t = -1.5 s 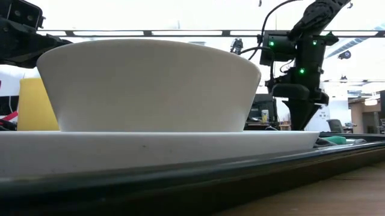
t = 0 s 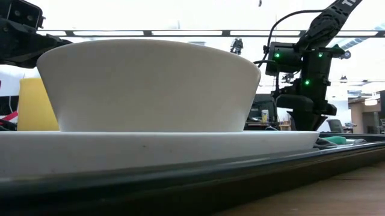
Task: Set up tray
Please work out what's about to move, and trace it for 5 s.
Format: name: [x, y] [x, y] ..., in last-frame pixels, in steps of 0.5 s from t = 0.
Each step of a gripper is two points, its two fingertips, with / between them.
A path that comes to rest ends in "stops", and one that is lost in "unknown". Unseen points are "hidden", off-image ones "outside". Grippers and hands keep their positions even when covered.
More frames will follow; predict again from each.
knife with green and white handle: hidden hidden [292, 130] [292, 124] [293, 120] [298, 131] [302, 134] [305, 134] stops
robot's right gripper: [301, 142]/[303, 142] [302, 142]/[303, 142] [299, 139]/[299, 139] [295, 117]/[295, 117] [289, 119]/[289, 119] [297, 132]/[297, 133] [299, 135]/[299, 135] [303, 135]/[303, 135] stops

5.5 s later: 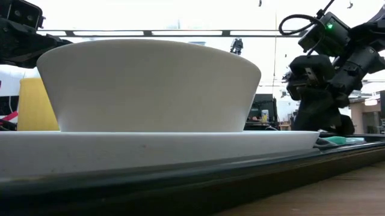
robot's right gripper: [295, 129]/[298, 134] [265, 99]/[267, 103] [261, 83]/[261, 87] [280, 44]/[275, 47] [312, 29]/[306, 33] [332, 23]/[325, 27] [338, 33]/[330, 36] [335, 37]/[328, 40] stops

